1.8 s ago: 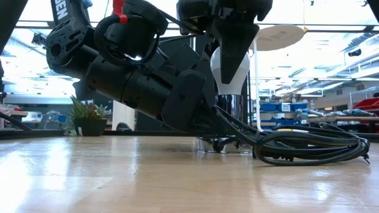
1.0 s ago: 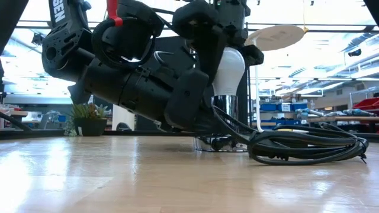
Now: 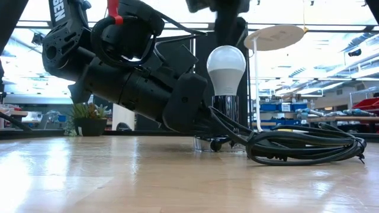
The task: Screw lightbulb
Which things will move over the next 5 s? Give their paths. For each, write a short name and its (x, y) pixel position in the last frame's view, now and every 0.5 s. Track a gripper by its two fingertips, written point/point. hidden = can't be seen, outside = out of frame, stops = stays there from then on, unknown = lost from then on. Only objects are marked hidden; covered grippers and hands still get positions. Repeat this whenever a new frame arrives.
robot's right gripper: (221, 44)/(224, 61) (256, 71)/(225, 71) (244, 91)/(214, 93) (228, 91)/(220, 95) (207, 88)/(230, 97) (223, 75)/(224, 87) (241, 81)/(212, 86) (232, 84)/(209, 84) (221, 81)/(223, 87) (205, 76)/(226, 87) (221, 75)/(225, 86)

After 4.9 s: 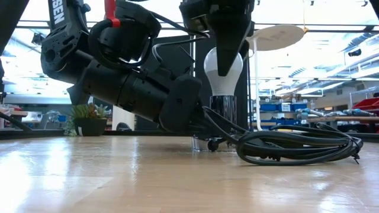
robot's right gripper: (223, 75)/(225, 86) (211, 75)/(231, 86) (208, 75)/(233, 86) (213, 76)/(228, 86) (245, 81)/(217, 84) (234, 69)/(215, 79) (210, 70)/(236, 81) (210, 87)/(234, 93) (225, 86)/(223, 92) (243, 90)/(215, 89) (240, 82)/(241, 93)

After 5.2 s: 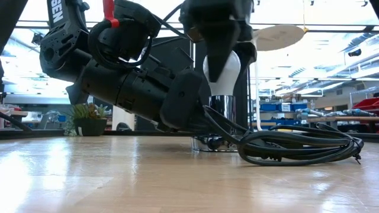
coiled black power cord: (296, 144) (296, 144) (297, 144) (299, 145) (302, 145) (306, 146) stops
robot's left gripper: (217, 138)/(226, 139) (217, 138)/(227, 138) (218, 138)/(227, 139) (219, 137)/(227, 140) (220, 139)/(228, 141) (220, 143)/(229, 143) (216, 148)/(224, 149) (221, 139)/(228, 140) (221, 135)/(232, 137) stops
robot's right gripper: (215, 81)/(228, 92) (206, 85)/(224, 93) (231, 83)/(212, 89) (241, 89)/(202, 84) (226, 60)/(218, 73) (244, 75)/(244, 78) (281, 116)/(281, 108) (277, 77)/(272, 95) (236, 88)/(243, 94) (212, 72)/(226, 83) (207, 75)/(216, 82)

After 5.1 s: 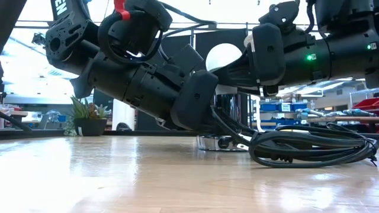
white light bulb: (225, 71) (232, 70) (235, 64) (234, 67) (233, 68) stops
chrome lamp socket base: (227, 124) (230, 125) (235, 125) (233, 126) stops
coiled black power cord: (308, 146) (313, 146) (324, 149) (319, 148) (319, 148) (319, 148) (318, 148) (317, 148) (311, 147) stops
robot's left gripper: (221, 135)/(232, 137) (222, 140)/(233, 141) (228, 141)/(237, 144) (228, 140)/(237, 143) (227, 142)/(236, 144) (226, 142)/(236, 144) (225, 143)/(235, 145) stops
robot's right gripper: (208, 78)/(216, 83) (217, 86)/(220, 89) (229, 79)/(215, 84) (232, 81)/(213, 94) (234, 77)/(226, 88) (222, 67)/(227, 76) (256, 90)/(265, 92) (229, 91)/(236, 93) (259, 96)/(267, 97) (234, 88)/(242, 93) (255, 90)/(263, 95)

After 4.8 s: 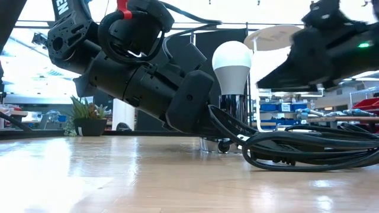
white light bulb: (232, 70) (232, 70) (232, 70) (231, 70) (231, 70) (247, 87) (273, 115) (283, 127) (285, 128) (293, 128) (300, 126)
chrome lamp socket base: (232, 126) (232, 126) (231, 126) (230, 125) (230, 125) (228, 125) (225, 124) (221, 125) (221, 125) (223, 125) (225, 125)
coiled black power cord: (310, 147) (310, 147) (306, 146) (304, 146) (304, 146) (303, 145) (303, 145) (296, 143) (293, 141) (291, 142) (288, 142)
robot's left gripper: (224, 143)/(233, 146) (224, 142)/(233, 145) (223, 142)/(233, 145) (224, 141)/(233, 143) (222, 141)/(232, 144) (222, 141)/(232, 144) (222, 141)/(232, 144) (214, 139)/(226, 140) (211, 137)/(226, 139) stops
robot's right gripper: (255, 87)/(268, 89) (231, 78)/(237, 85) (257, 99)/(264, 99) (230, 81)/(235, 87) (256, 111)/(265, 111) (230, 88)/(235, 91) (251, 115)/(256, 115) (247, 100)/(255, 107) (267, 96)/(258, 100) (269, 139)/(262, 134) (273, 136)/(265, 131)

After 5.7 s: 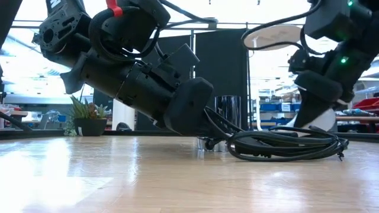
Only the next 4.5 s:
chrome lamp socket base: (226, 124) (217, 124) (211, 125) stops
coiled black power cord: (283, 143) (273, 143) stops
robot's left gripper: (210, 134)/(226, 139) (199, 122)/(209, 130) (167, 105)/(169, 107) (115, 70)/(91, 65) (86, 81)/(55, 71) (79, 100)/(49, 91) (78, 101)/(48, 91) (78, 101)/(48, 91) (78, 90)/(49, 77) (78, 74)/(51, 55)
robot's right gripper: (295, 126)/(304, 124) (296, 122)/(305, 121) (285, 68)/(287, 79) (320, 42)/(302, 54) (341, 50)/(318, 62) (348, 51)/(322, 61) (346, 55)/(321, 64) outside/(340, 25) outside outside

